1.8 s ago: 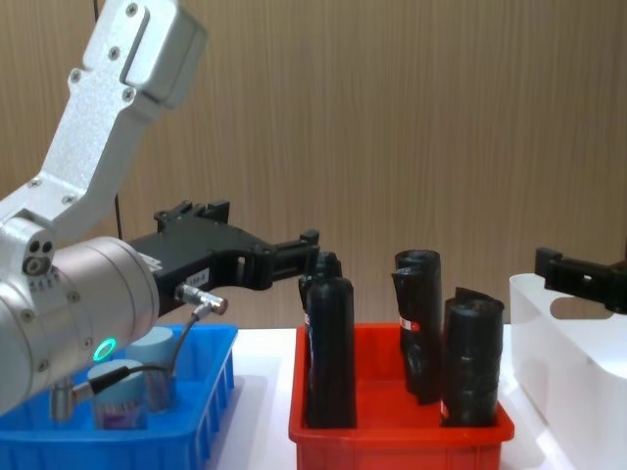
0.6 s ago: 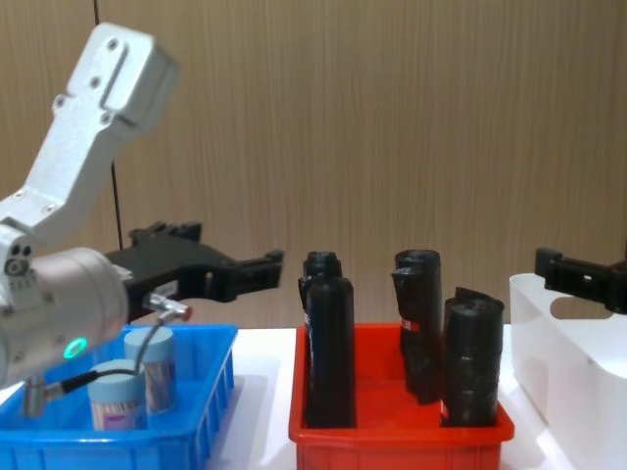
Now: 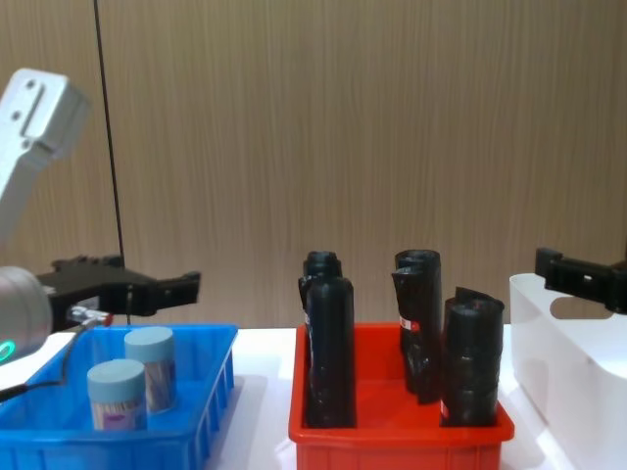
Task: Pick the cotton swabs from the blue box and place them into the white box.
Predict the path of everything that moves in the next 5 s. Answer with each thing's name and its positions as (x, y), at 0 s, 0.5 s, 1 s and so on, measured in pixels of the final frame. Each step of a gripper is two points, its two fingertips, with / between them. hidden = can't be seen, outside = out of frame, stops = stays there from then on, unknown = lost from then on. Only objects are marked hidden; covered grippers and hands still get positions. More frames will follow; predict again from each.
cotton swab jar with light blue lid: (118, 399) (118, 399) (118, 399) (118, 399) (118, 399) (118, 399) (122, 384) (149, 325) (191, 272) (239, 252) (289, 263)
left gripper: (196, 287)/(120, 265) (143, 310)/(63, 301) (142, 337)/(82, 329) (143, 360)/(100, 354) (145, 374)/(110, 366) (148, 388)/(120, 378) (153, 372)/(125, 362) (179, 312)/(152, 303) (220, 260)/(192, 251) (265, 236)/(238, 227) (311, 245)/(288, 232)

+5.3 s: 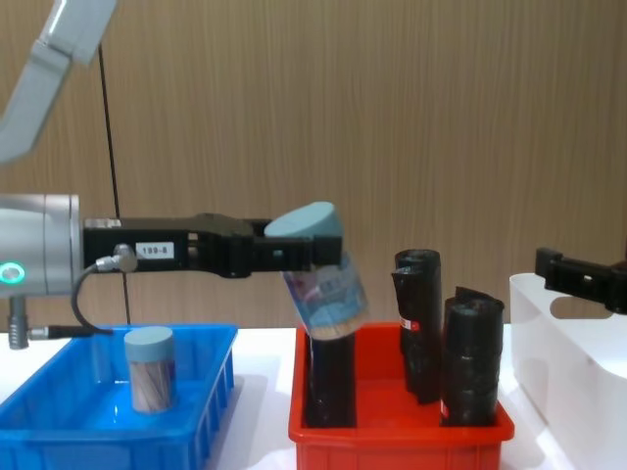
cotton swab jar with light blue lid: (318, 270) (335, 280) (340, 283) (341, 284) (341, 284) (341, 284) (341, 284) (341, 284) (341, 283) stops
left gripper: (339, 251)/(318, 235) (354, 259)/(332, 243) (358, 261)/(336, 246) (359, 262)/(337, 247) (359, 262)/(337, 247) (359, 262)/(337, 247) (359, 262)/(337, 247) (359, 262)/(337, 247) (359, 262)/(337, 246) (359, 262)/(337, 246) (360, 264)/(331, 245)
right gripper: (539, 261)/(625, 245) (539, 261)/(625, 245) (525, 263)/(613, 242) (488, 267)/(565, 238) (425, 273)/(492, 241) (360, 290)/(415, 255) (347, 305)/(403, 266) (335, 320)/(390, 277) (327, 331)/(377, 288) (322, 339)/(364, 299) (319, 339)/(351, 307)

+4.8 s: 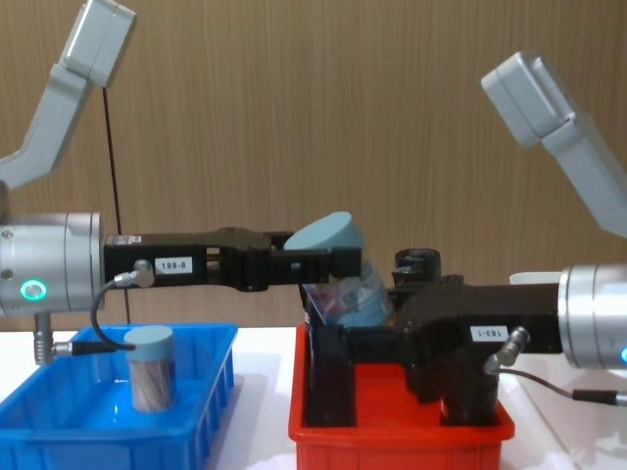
cotton swab jar with light blue lid: (341, 281) (345, 274) (376, 256) (461, 212) (545, 167) (592, 206) (618, 284) (615, 363) (621, 359) stops
left gripper: (358, 261)/(337, 246) (362, 266)/(324, 245) (362, 266)/(324, 245) (362, 266)/(324, 245) (362, 266)/(324, 245) (362, 266)/(324, 245) (362, 266)/(324, 245) (363, 269)/(324, 246) (366, 276)/(321, 251) (369, 285)/(313, 256) (363, 286)/(297, 254)
right gripper: (319, 342)/(354, 307) (323, 334)/(352, 306) (354, 316)/(384, 289) (435, 268)/(469, 246) (515, 221)/(555, 204) (575, 251)/(599, 235) (615, 280)/(625, 268) (617, 297)/(625, 290) (602, 298)/(625, 290) (570, 295)/(625, 281) (547, 280)/(625, 264)

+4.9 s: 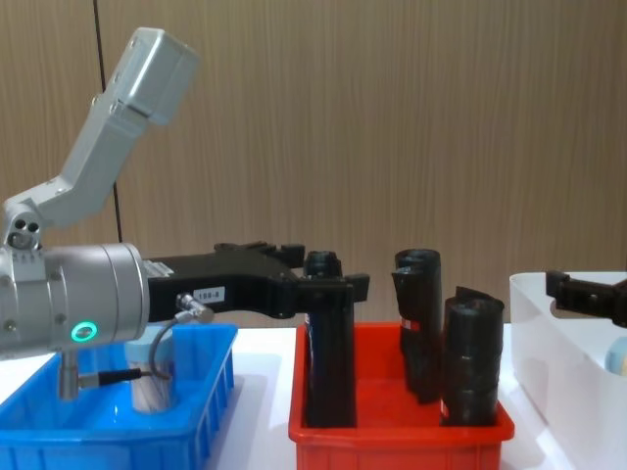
black garbage bag roll: (472, 364) (472, 364) (472, 364) (472, 364) (472, 364) (472, 364) (472, 364) (472, 364) (472, 364) (472, 349) (473, 324)
left gripper: (365, 287)/(301, 256) (356, 280)/(283, 247) (340, 267)/(260, 233) (322, 248)/(235, 216) (315, 241)/(226, 211) stops
right gripper: (549, 284)/(625, 268) (540, 266)/(625, 249) (539, 262)/(625, 245) (539, 261)/(625, 245) (538, 261)/(625, 245) (514, 280)/(599, 262) (485, 302)/(565, 282) (464, 324)/(530, 302) (446, 338)/(494, 318) (444, 320)/(482, 304) (454, 285)/(488, 269)

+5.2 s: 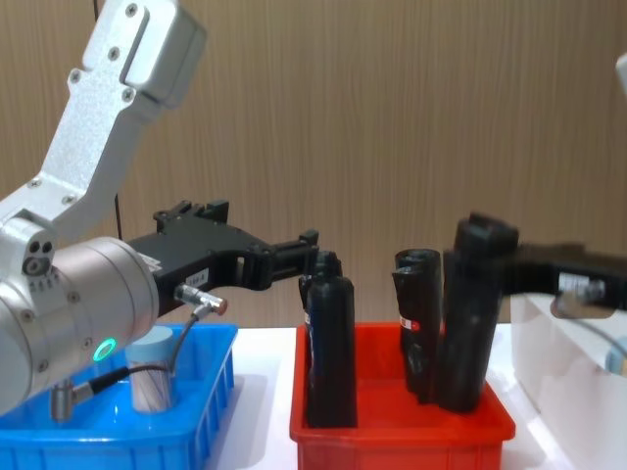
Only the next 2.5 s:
black garbage bag roll: (473, 313) (522, 287) (571, 261) (619, 235) (602, 279) (585, 323)
right gripper: (458, 270)/(490, 256) (508, 243)/(535, 230) (559, 216)/(581, 205) (609, 189)/(625, 180) (609, 207)/(625, 199) (609, 225)/(625, 218)

